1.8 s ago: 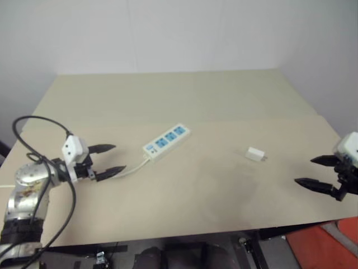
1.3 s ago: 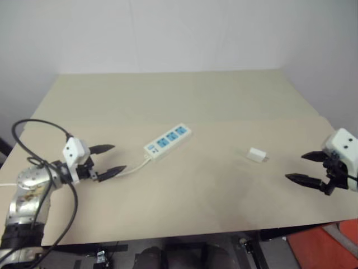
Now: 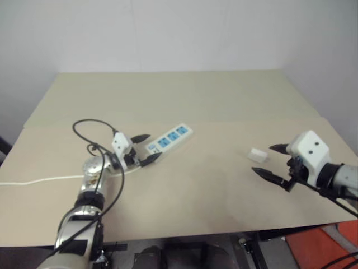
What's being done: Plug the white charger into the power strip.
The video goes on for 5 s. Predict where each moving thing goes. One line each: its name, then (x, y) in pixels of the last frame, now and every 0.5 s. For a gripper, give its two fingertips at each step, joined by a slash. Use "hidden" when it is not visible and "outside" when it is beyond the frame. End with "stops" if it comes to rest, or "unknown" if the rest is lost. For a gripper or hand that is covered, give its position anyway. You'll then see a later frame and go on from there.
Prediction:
white power strip with blue sockets: (168, 142) (168, 142) (168, 142) (166, 145) (166, 147) (166, 147) (166, 147) (166, 148) (168, 151) (173, 156) (188, 165)
left gripper: (150, 135)/(162, 152) (151, 136)/(164, 152) (151, 137)/(165, 152) (150, 142)/(165, 156) (150, 143)/(165, 158) (150, 146)/(165, 159) (150, 148)/(165, 161) (151, 150)/(165, 162) (152, 151)/(165, 164) (155, 155)/(166, 169) (169, 160)/(177, 177)
right gripper: (268, 147)/(251, 168) (271, 148)/(253, 168) (273, 150)/(255, 170) (272, 153)/(254, 172) (270, 154)/(253, 174) (268, 156)/(251, 175) (266, 157)/(250, 177) (265, 157)/(249, 177) (265, 156)/(249, 177) (265, 154)/(250, 175) (261, 141)/(248, 161)

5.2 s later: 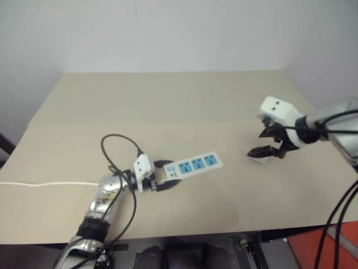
white power strip with blue sockets: (193, 168) (194, 169) (194, 169) (194, 169) (193, 171) (193, 178) (193, 184) stops
white charger: (257, 155) (257, 155) (257, 155) (257, 155) (256, 154) (219, 149) (185, 164) (182, 170) (183, 173) (184, 175) (183, 177)
left gripper: (175, 162)/(182, 179) (176, 163)/(183, 181) (176, 164)/(183, 182) (176, 165)/(183, 183) (175, 165)/(182, 184) (174, 169)/(179, 190) (174, 174)/(178, 196) stops
right gripper: (259, 137)/(247, 155) (257, 140)/(249, 158) (257, 146)/(250, 161) (253, 146)/(247, 160) (251, 146)/(247, 156) (219, 138)/(215, 148) (185, 152)/(181, 164) (182, 159)/(178, 171) (183, 163)/(180, 175) (184, 166)/(181, 178) (182, 169)/(180, 179)

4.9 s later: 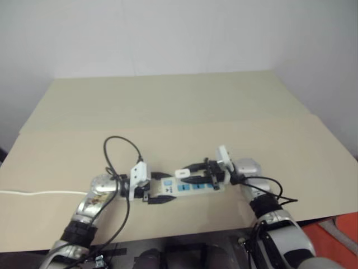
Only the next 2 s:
left gripper: (172, 176)/(177, 197) (173, 176)/(177, 197) (173, 176)/(177, 197) (173, 169)/(177, 194) (167, 157)/(171, 183)
right gripper: (182, 169)/(180, 179) (183, 168)/(181, 180) (189, 168)/(191, 191) (211, 163)/(212, 189) (229, 161)/(228, 189)

